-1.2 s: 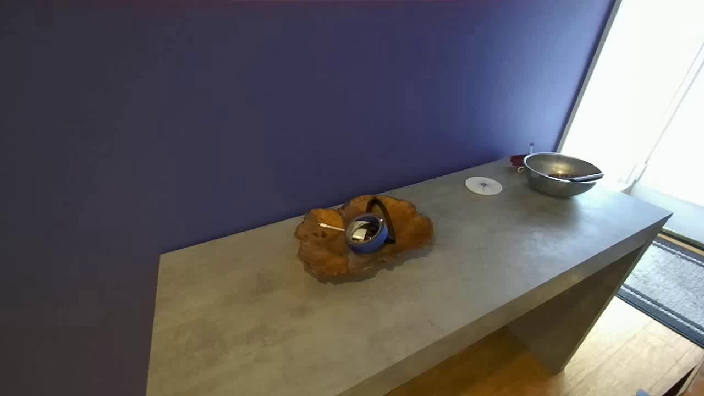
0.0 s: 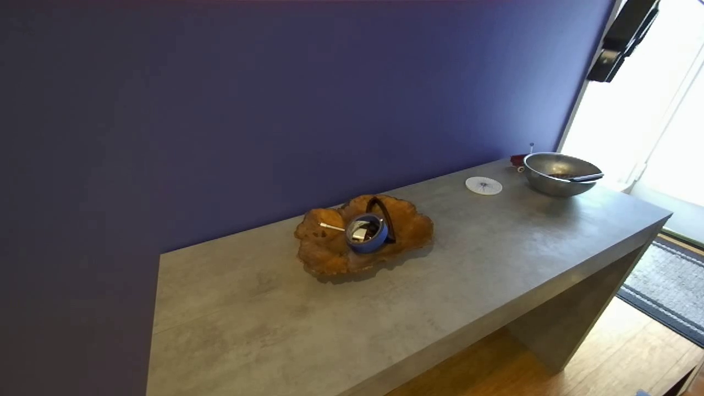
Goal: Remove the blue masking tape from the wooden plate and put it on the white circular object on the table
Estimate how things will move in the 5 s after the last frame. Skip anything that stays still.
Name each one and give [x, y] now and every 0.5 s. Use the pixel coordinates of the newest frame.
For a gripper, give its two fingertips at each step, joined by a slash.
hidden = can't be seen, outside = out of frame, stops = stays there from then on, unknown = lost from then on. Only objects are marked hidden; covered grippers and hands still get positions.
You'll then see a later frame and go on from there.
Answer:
blue masking tape roll: [366, 233] [366, 233] [366, 233] [366, 233] [366, 233] [366, 233] [366, 233] [366, 233] [359, 221] [361, 201] [396, 168]
gripper: [601, 82]/[592, 82] [549, 127]/[537, 139] [544, 132]/[518, 140] [499, 131]/[462, 134] [481, 152]/[443, 163] [457, 168]/[417, 173] [406, 206]/[368, 215] [391, 214]/[367, 222] [379, 218]/[373, 220] [375, 187]/[370, 188] [420, 161]/[415, 162]

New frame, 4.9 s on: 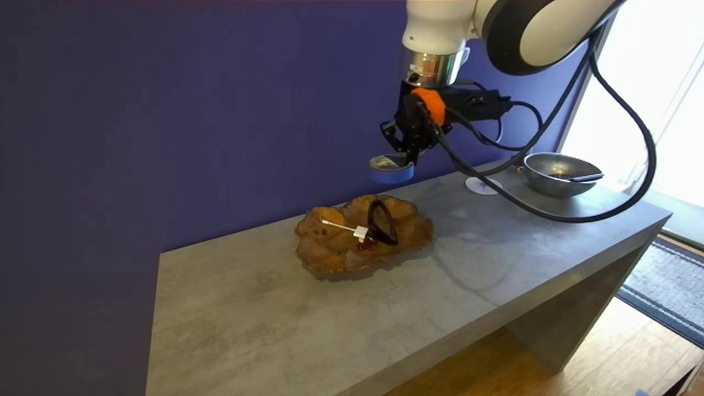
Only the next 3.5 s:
blue masking tape roll: [392, 168] [407, 167] [466, 163] [506, 161] [503, 166] [492, 173] [485, 178] [482, 181]
gripper: [410, 163]/[405, 163] [427, 162]/[422, 162] [488, 158]/[483, 159] [530, 156]/[524, 156] [529, 162]/[524, 161] [510, 175]/[506, 174] [503, 179]/[499, 178] [501, 181]/[490, 178]

